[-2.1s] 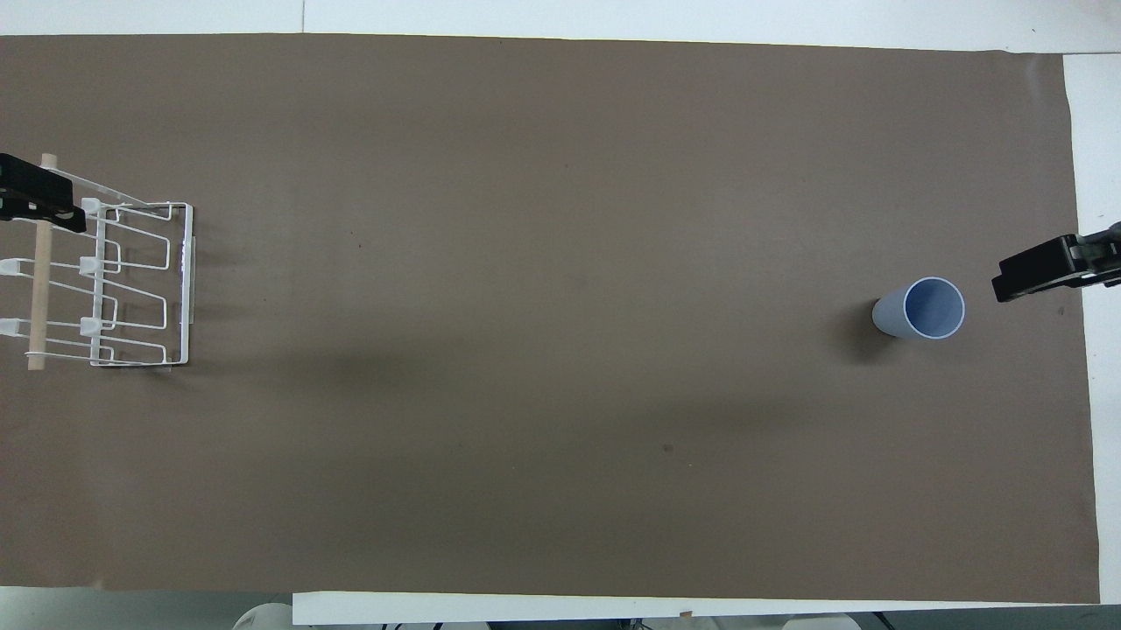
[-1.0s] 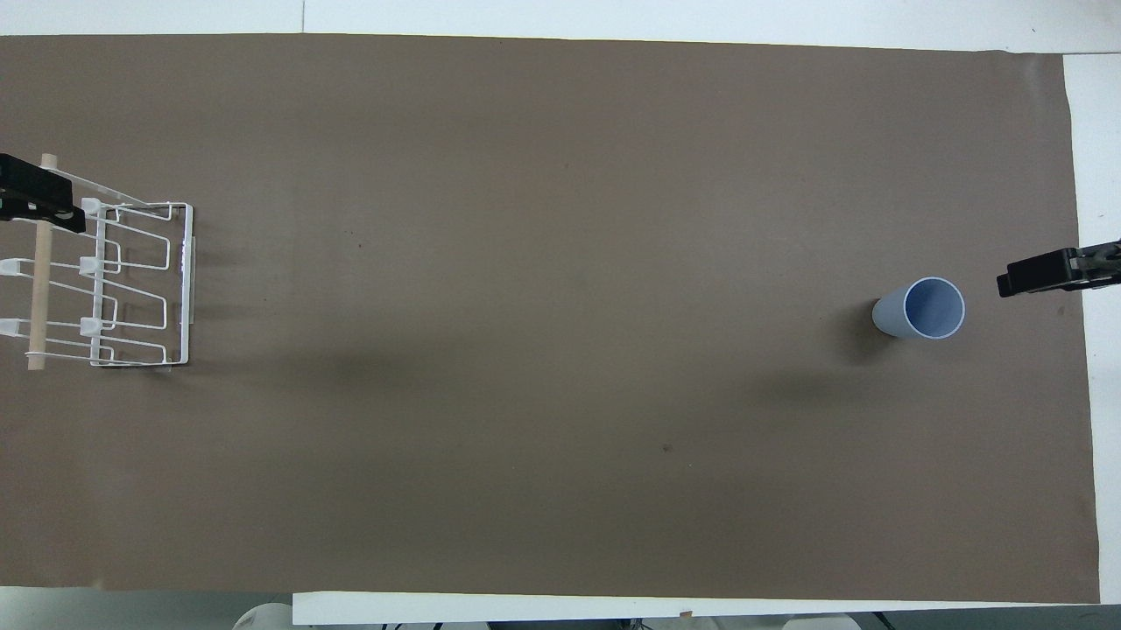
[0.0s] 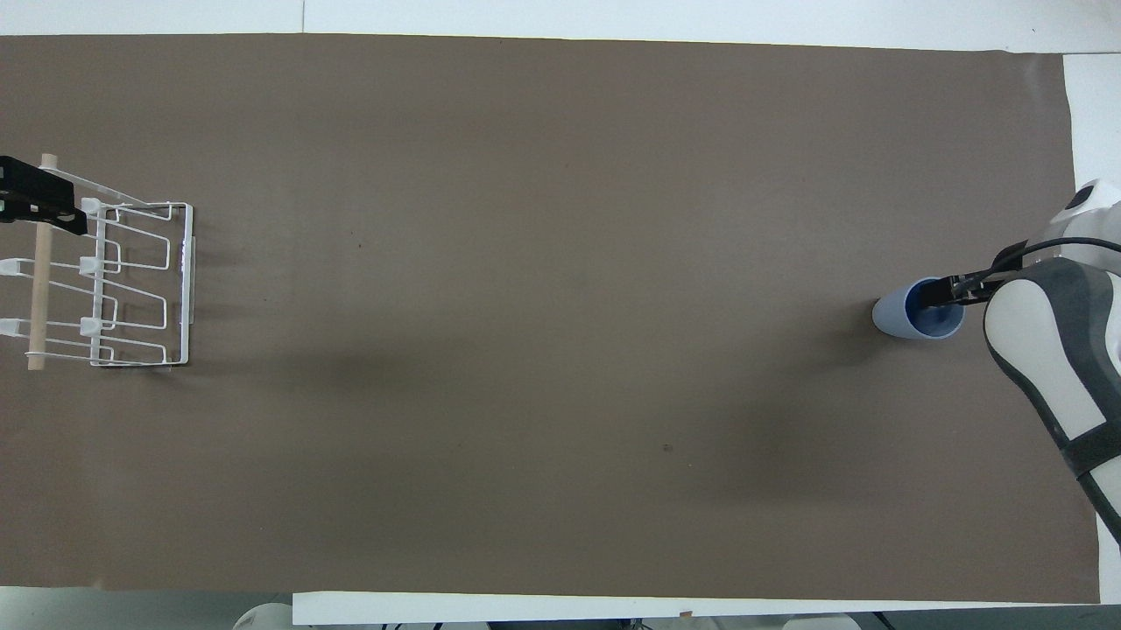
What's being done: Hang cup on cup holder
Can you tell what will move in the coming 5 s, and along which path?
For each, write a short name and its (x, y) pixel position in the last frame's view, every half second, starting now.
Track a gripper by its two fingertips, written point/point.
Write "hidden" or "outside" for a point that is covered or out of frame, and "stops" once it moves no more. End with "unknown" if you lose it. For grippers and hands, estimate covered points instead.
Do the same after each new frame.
blue plastic cup: (920, 310) (916, 310) (901, 318) (726, 282) (534, 295) (414, 304) (403, 304) stops
robot's left gripper: (72, 222)/outside (72, 222)/outside (74, 226)/outside (109, 235)/(25, 285) (253, 226)/(200, 313) (315, 209)/(293, 314) (383, 245)/(369, 347) (419, 249)/(412, 345) (446, 261)/(438, 353) (450, 264)/(444, 345) (441, 265)/(433, 344)
robot's right gripper: (977, 293)/(918, 299) (951, 310)/(924, 315) (921, 314)/(918, 315) (747, 285)/(745, 285) (511, 301)/(509, 299) (442, 321)/(440, 319) (430, 323)/(428, 321) (430, 323)/(427, 321) (429, 322)/(427, 321) (431, 323)/(429, 321) (472, 314)/(447, 289)

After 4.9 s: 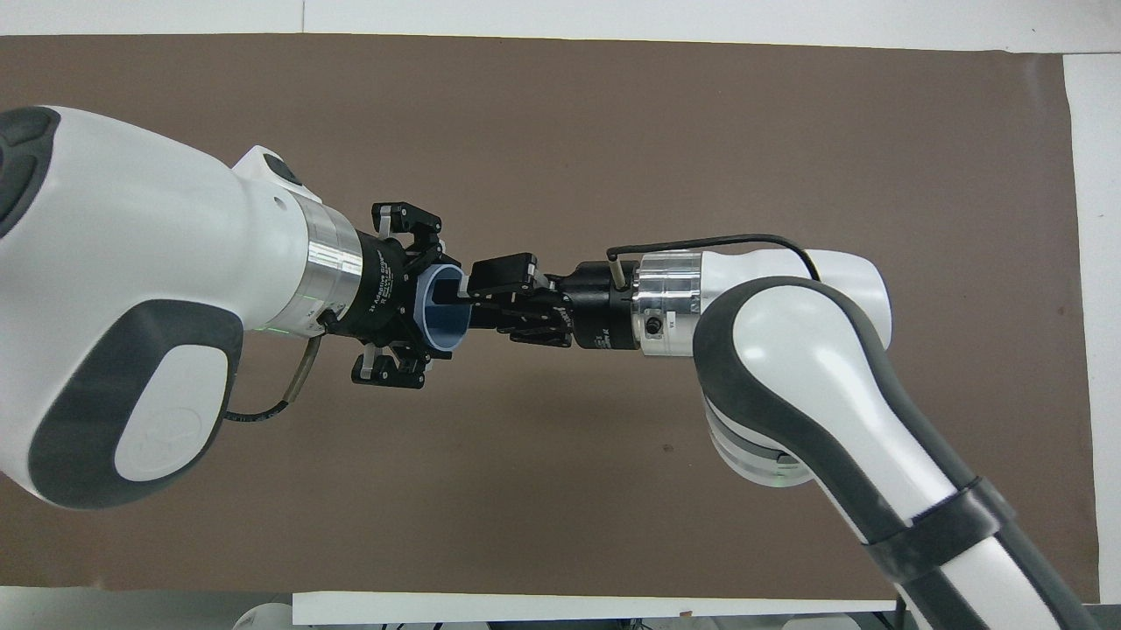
blue plastic cup: (406, 303) (375, 287) hidden (63, 173) (58, 181) (58, 192) (91, 208) (121, 221) stops
robot's left gripper: (447, 266)/(439, 346) (341, 242)/(333, 315) (181, 206)/(164, 268) (89, 162)/(81, 225) (77, 171)/(72, 231) (75, 182)/(70, 242) (79, 182)/(73, 242) (83, 155)/(76, 227) (78, 166)/(35, 236) (68, 202)/outside (60, 234)/outside
robot's right gripper: (458, 315)/(437, 294) (658, 325)/(615, 308) (962, 306)/(890, 306) (1108, 275)/(1007, 282) (1119, 278)/(1019, 282) (1119, 282)/(1019, 287) stops

